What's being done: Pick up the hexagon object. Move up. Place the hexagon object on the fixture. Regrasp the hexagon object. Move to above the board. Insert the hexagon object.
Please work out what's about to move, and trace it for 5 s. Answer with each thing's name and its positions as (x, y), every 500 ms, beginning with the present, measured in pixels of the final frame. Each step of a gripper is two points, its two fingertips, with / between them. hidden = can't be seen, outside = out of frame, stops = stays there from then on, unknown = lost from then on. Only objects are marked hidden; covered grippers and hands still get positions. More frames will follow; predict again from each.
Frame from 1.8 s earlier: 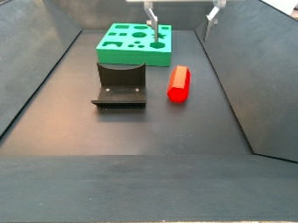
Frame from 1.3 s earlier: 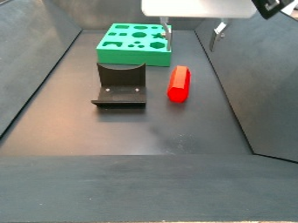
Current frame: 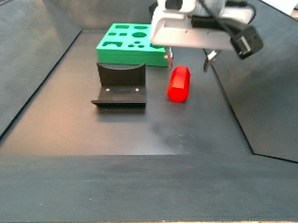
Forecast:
red hexagonal peg: (179, 84) (179, 84) (179, 84) (185, 86) (183, 85) (183, 78) (186, 62) (189, 44) (189, 30) (184, 25) (169, 25)
gripper: (171, 68)/(202, 70) (169, 78)/(198, 80) (169, 82)/(197, 84) (176, 81)/(189, 82) (174, 80)/(187, 82) (174, 75)/(187, 76) (176, 61)/(190, 62) (178, 44)/(193, 46) (181, 22)/(197, 24) (173, 24)/(190, 25) (157, 28)/(174, 29)

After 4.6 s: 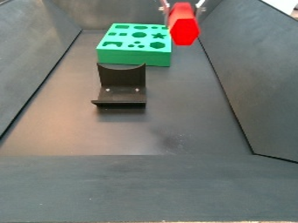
red hexagonal peg: (183, 24) (165, 25) (147, 26) (133, 28) (122, 30) (118, 47) (119, 73) (120, 78) stops
gripper: (170, 25)/(187, 26) (154, 29)/(171, 29) (140, 29)/(158, 30) (122, 22)/(140, 23) (110, 20)/(128, 21) (112, 36)/(129, 36) (112, 64)/(127, 63) (112, 65)/(127, 64) (102, 63)/(135, 62) (96, 36)/(133, 36) (94, 14)/(133, 13)

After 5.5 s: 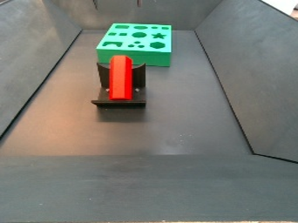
gripper: (98, 6)/(136, 4) (97, 9)/(136, 6) (97, 9)/(137, 7) (98, 8)/(139, 6) (98, 7)/(139, 5) (97, 6)/(139, 3) (102, 23)/(142, 20) (105, 51)/(142, 48) (106, 70)/(141, 67) (106, 76)/(139, 74) (114, 71)/(129, 70)

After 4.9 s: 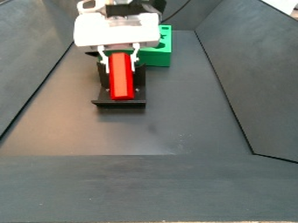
red hexagonal peg: (121, 76) (117, 57) (111, 32) (105, 3) hidden hidden hidden hidden hidden hidden hidden
gripper: (114, 74)/(130, 73) (109, 55)/(126, 54) (102, 29)/(122, 28) outside outside outside outside outside outside outside outside

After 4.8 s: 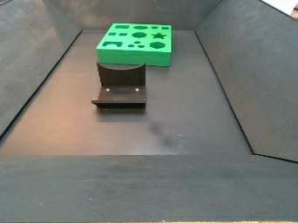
red hexagonal peg: hidden hidden hidden hidden (156, 2) (157, 10) (158, 19) (159, 23) (159, 27) stops
gripper: outside outside outside outside outside (153, 3)/(163, 7) (154, 13)/(164, 16) (154, 19)/(165, 22) (154, 21)/(165, 24) stops

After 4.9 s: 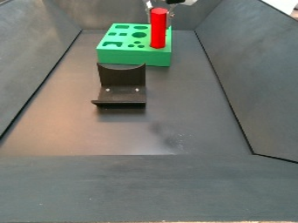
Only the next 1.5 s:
red hexagonal peg: (158, 28) (159, 30) (160, 35) (159, 40)
gripper: (153, 22)/(164, 25) (153, 25)/(164, 27) (154, 28)/(165, 30) (154, 35)/(164, 36)

